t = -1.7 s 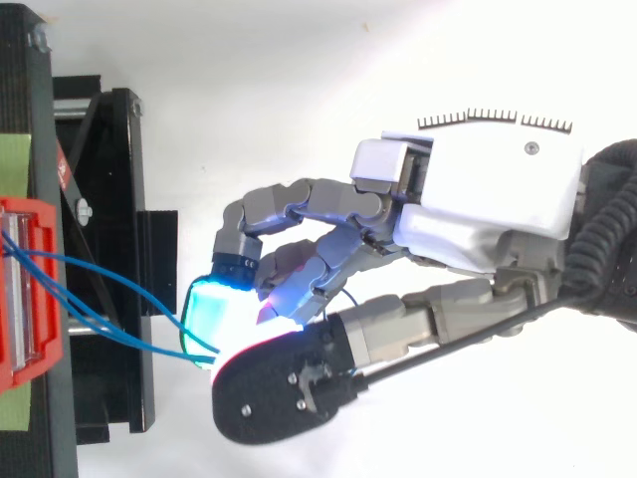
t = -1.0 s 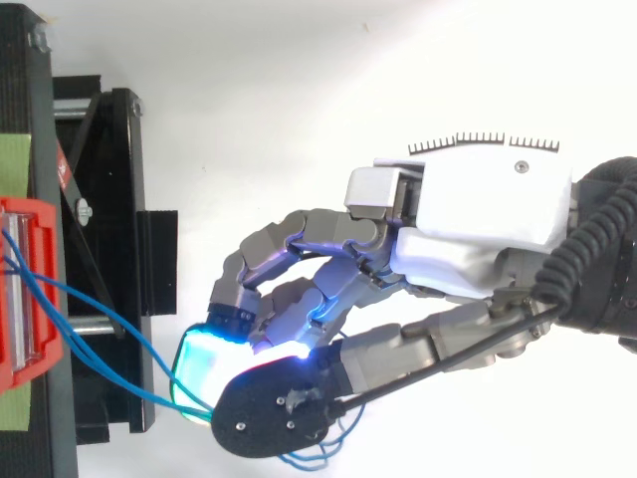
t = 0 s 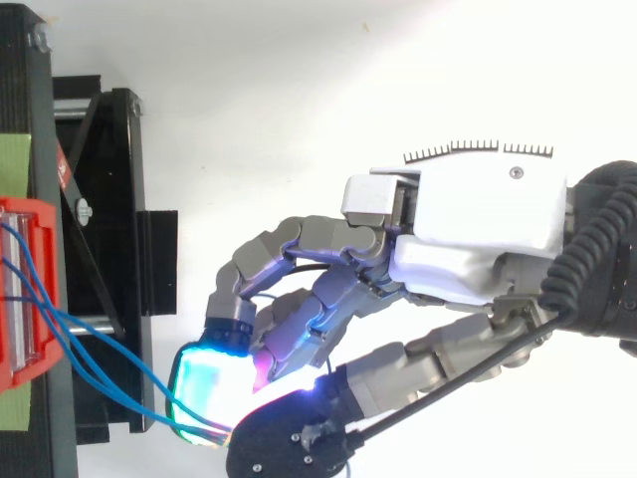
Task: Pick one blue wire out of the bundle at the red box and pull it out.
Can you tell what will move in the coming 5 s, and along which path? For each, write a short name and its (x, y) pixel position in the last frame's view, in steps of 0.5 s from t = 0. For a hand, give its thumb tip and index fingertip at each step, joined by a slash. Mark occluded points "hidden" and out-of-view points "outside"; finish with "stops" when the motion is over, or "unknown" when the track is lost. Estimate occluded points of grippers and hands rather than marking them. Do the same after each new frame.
blue wire: (187, 411) (186, 399) (185, 396) (187, 384) (189, 429) (191, 435) (193, 417) (194, 402) (193, 399) (197, 403) (213, 402)
blue wire: (167, 421) (169, 413) (168, 410) (170, 402) (168, 438) (172, 442) (175, 428) (178, 415) (175, 410) (179, 414) (189, 425)
blue wire: (161, 418) (163, 410) (163, 408) (165, 400) (162, 436) (165, 439) (168, 424) (172, 412) (169, 408) (173, 411) (179, 426)
five-fingered robot hand: (232, 460)/(199, 438) (227, 452)/(200, 430) (226, 436)/(201, 426) (219, 423)/(207, 420) (227, 463)/(203, 460) (219, 448)/(204, 467) (225, 426)/(208, 451) (238, 406)/(203, 432) (238, 416)/(195, 425) (229, 347)/(199, 426) (230, 346)/(214, 428)

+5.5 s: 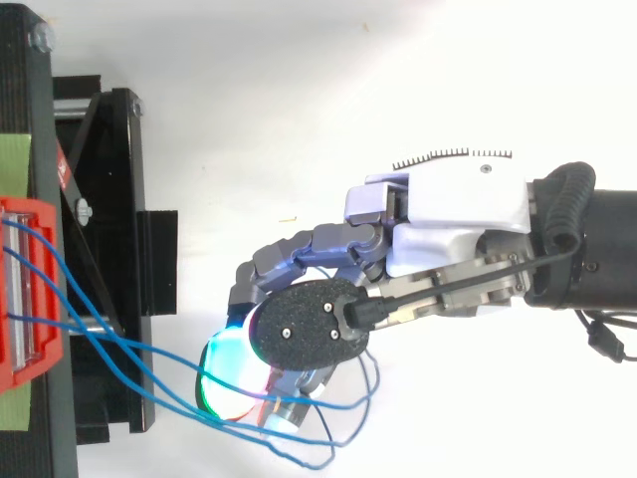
blue wire: (223, 383) (236, 388) (237, 373) (235, 365) (234, 372) (232, 379) (231, 384) (232, 387) stops
blue wire: (189, 416) (141, 415) (138, 406) (136, 415) (134, 424) (132, 429) (129, 432) (125, 435) (122, 439) stops
five-fingered robot hand: (253, 336)/(226, 416) (250, 327)/(226, 419) (249, 325)/(234, 418) (256, 368)/(240, 419) (257, 391)/(236, 423) (256, 400)/(232, 427) (256, 400)/(231, 430) (254, 396)/(231, 432) (252, 389)/(230, 433) (250, 370)/(234, 436) (262, 405)/(236, 437)

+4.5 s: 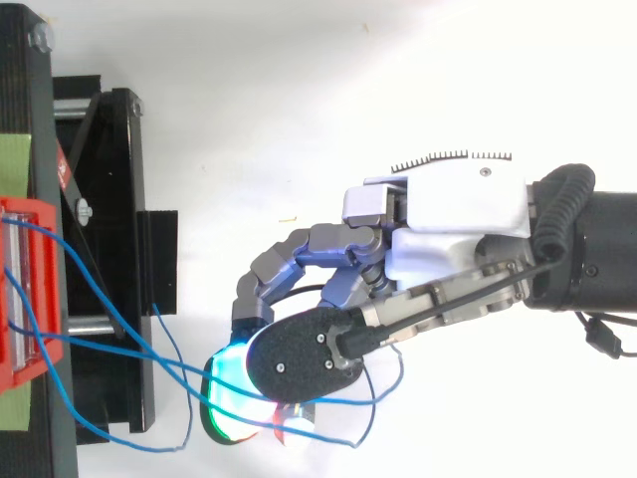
blue wire: (237, 390) (236, 390) (234, 390) (233, 387) (231, 386) (230, 367) (231, 329) (235, 281) (238, 228) (248, 193) (255, 184)
blue wire: (207, 402) (211, 405) (212, 405) (212, 401) (215, 396) (217, 380) (227, 346) (227, 294) (218, 236) (188, 281) (187, 340)
blue wire: (121, 442) (120, 442) (117, 444) (113, 447) (113, 448) (107, 453) (120, 401) (126, 364) (117, 366) (118, 362) (121, 358)
five-fingered robot hand: (250, 370)/(234, 436) (262, 405)/(236, 437) (267, 424)/(237, 438) (265, 421)/(237, 437) (264, 420)/(235, 435) (270, 404)/(240, 413) (299, 375)/(264, 374) (328, 318)/(296, 309) (350, 243)/(325, 229) (371, 192)/(351, 176) (377, 178)/(359, 162)

